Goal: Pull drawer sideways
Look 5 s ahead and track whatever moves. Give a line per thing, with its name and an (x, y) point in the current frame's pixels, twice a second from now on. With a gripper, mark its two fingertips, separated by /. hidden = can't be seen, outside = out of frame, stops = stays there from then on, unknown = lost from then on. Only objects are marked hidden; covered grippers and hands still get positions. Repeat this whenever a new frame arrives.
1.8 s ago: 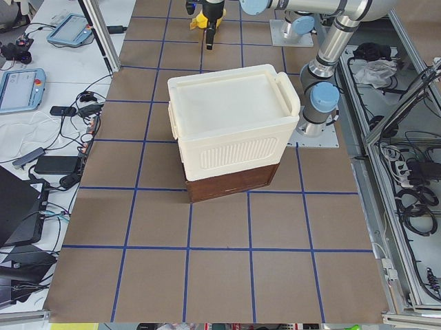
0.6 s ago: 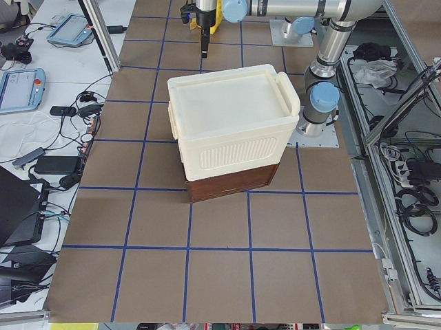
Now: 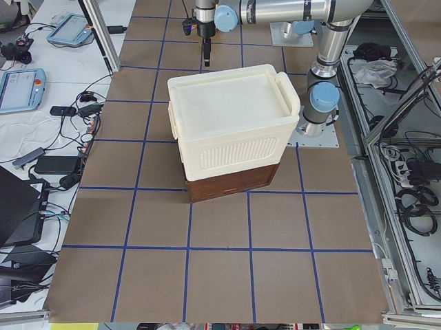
black robot gripper: (207, 66)/(207, 61) (209, 78)/(209, 73) (210, 89)/(210, 84) (209, 98)/(209, 92) (208, 106)/(208, 101) (207, 112)/(207, 107) (207, 113)/(207, 107) stops

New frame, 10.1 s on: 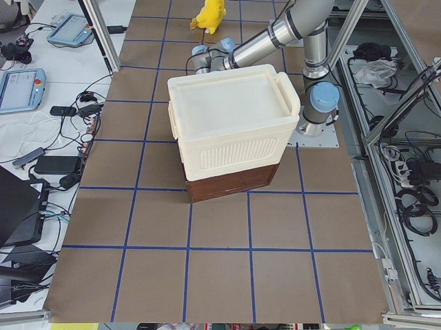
black robot gripper: (207, 115)/(206, 110) (207, 114)/(206, 109) (206, 113)/(205, 108) (205, 110)/(204, 105) (205, 107)/(205, 103) (206, 105)/(205, 100) (206, 102)/(206, 97) (207, 99)/(206, 94) (207, 99)/(206, 94) (206, 96)/(206, 92) (205, 90)/(204, 85)

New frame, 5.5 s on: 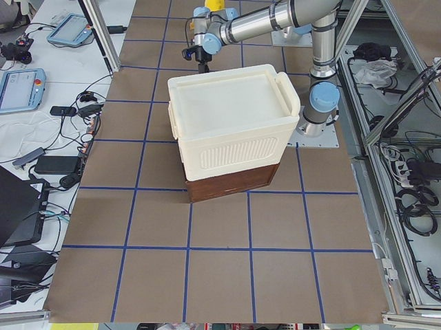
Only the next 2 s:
black robot gripper: (204, 83)/(203, 78) (205, 64)/(205, 59) (206, 51)/(206, 46) stops

